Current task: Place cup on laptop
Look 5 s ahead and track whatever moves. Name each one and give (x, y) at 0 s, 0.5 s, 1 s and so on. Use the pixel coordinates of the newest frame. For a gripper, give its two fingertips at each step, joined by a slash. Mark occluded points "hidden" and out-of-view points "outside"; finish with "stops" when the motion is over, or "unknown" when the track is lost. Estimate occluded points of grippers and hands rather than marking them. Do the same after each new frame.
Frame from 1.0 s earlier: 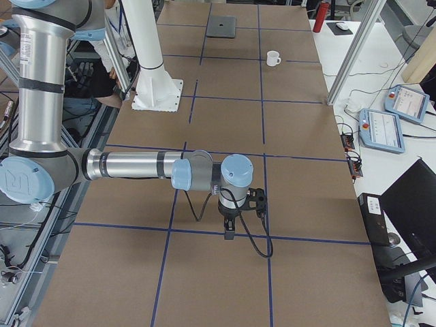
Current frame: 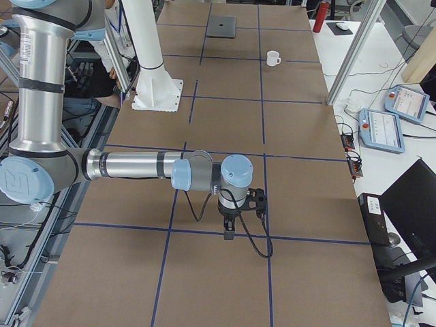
white cup: (273, 59) (273, 59) (273, 59) (273, 59) (273, 59) (270, 59) (261, 47) (253, 35) (244, 23) (225, 19) (221, 19)
right gripper: outside outside (276, 37)/(276, 35) (276, 50)/(276, 47) (276, 62)/(276, 60) (275, 63)/(275, 61) (267, 51)/(267, 48) (258, 38)/(258, 36) (250, 26)/(250, 24) (231, 21)/(231, 19) (229, 22)/(229, 20)

